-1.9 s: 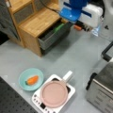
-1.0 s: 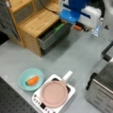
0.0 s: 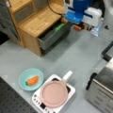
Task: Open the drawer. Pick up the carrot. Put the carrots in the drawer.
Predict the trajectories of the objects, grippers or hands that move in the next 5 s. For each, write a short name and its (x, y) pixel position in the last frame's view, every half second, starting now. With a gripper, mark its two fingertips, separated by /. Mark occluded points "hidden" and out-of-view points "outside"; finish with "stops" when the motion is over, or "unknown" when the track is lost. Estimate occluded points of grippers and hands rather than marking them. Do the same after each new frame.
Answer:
green toy vegetable: (59, 28) (59, 28) (59, 28) (59, 28) (59, 28) (59, 28) (59, 28) (59, 28) (59, 28) (60, 28) (61, 29)
gripper: (75, 23)/(88, 29) (71, 21)/(83, 25) (68, 22)/(80, 26) (66, 24)/(77, 29) (62, 25)/(73, 31) (59, 26)/(70, 31) (58, 28)/(69, 34) (58, 28)/(69, 34) (60, 30)/(71, 35) (61, 30)/(72, 36) (63, 31)/(75, 36)

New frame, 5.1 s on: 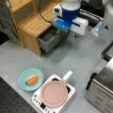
grey fabric drawer: (56, 33) (58, 34) (59, 34) (59, 34) (60, 35) (60, 35) stops
green toy vegetable: (62, 29) (63, 30) (65, 31) (66, 32) (66, 33) (67, 33) (68, 34) stops
gripper: (63, 31)/(75, 37) (65, 32)/(77, 38) (66, 33)/(78, 39) (68, 34)/(80, 40) (68, 34)/(80, 40) (69, 34)/(81, 40) (70, 35)/(82, 41) (69, 34)/(82, 40) (69, 30)/(81, 36) (66, 33)/(78, 39) (59, 38)/(71, 45)

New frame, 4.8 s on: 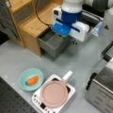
gripper: (62, 36)/(74, 43) (56, 40)/(68, 47) (49, 44)/(61, 51) (44, 48)/(56, 56) (41, 51)/(53, 59) (40, 53)/(51, 61) (37, 57)/(49, 65) (36, 61)/(47, 69) (32, 65)/(44, 73) (29, 67)/(40, 76) (27, 70)/(39, 78)

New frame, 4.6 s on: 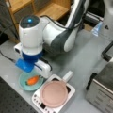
gripper: (29, 68)/(40, 76) (27, 70)/(38, 79) (25, 71)/(36, 80) (25, 72)/(36, 80) (26, 73)/(37, 81) (27, 74)/(38, 82) (27, 74)/(38, 82) (28, 75)/(39, 83) (28, 76)/(38, 84) (28, 76)/(38, 84) (30, 77)/(39, 84)

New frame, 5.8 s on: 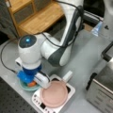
orange toy carrot: (32, 83) (32, 83) (32, 82) (31, 81) (31, 78) (30, 75) (34, 67) (39, 59) (45, 52) (50, 46) (52, 41)
gripper: (33, 80)/(37, 83) (33, 80)/(37, 83) (32, 78)/(37, 81) (32, 78)/(37, 81) (32, 75)/(36, 78) (32, 72)/(36, 75) (35, 65)/(40, 68) (41, 57)/(46, 60) (47, 48)/(52, 51) (52, 43)/(57, 46) (53, 38)/(58, 41)

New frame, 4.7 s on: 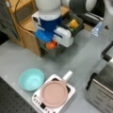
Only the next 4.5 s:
orange toy carrot: (50, 45) (53, 38) (52, 36) (52, 33) (51, 34) (50, 34) (52, 34) (55, 33) (57, 33) (59, 31)
gripper: (52, 42)/(57, 45) (54, 36)/(59, 38) (54, 32)/(60, 33) (51, 31)/(57, 32) (50, 32)/(56, 31) (47, 33)/(53, 31) (47, 32)/(52, 30) (51, 33)/(55, 30) (52, 33)/(56, 29) (54, 31)/(58, 28)

